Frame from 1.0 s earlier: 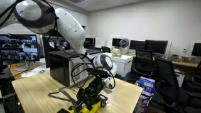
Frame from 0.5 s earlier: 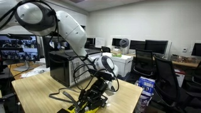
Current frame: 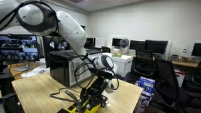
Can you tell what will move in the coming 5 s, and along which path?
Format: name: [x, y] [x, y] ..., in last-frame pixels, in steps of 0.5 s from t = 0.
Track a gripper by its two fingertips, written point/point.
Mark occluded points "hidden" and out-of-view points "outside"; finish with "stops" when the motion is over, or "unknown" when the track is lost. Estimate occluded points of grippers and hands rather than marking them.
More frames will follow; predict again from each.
gray power cord with plug: [69, 96] [69, 96] [69, 96] [70, 96] [72, 96] [73, 96] [74, 96] stops
gripper: [82, 112]/[78, 109] outside/[77, 111] outside/[77, 111] outside/[77, 111] outside/[79, 111] outside/[79, 111] outside/[79, 112] outside/[79, 112] outside/[81, 112] outside/[86, 107] [100, 106]/[86, 103]

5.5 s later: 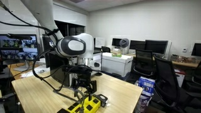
gripper: [89, 101]/[76, 97] [84, 92]/[73, 88] [78, 89]/[68, 85] [70, 90]/[66, 89] [68, 97]/[68, 97] [75, 101]/[75, 100] [79, 103]/[79, 102] [80, 103]/[80, 103] [79, 106]/[79, 106] [76, 109]/[76, 109] [76, 109]/[76, 109]

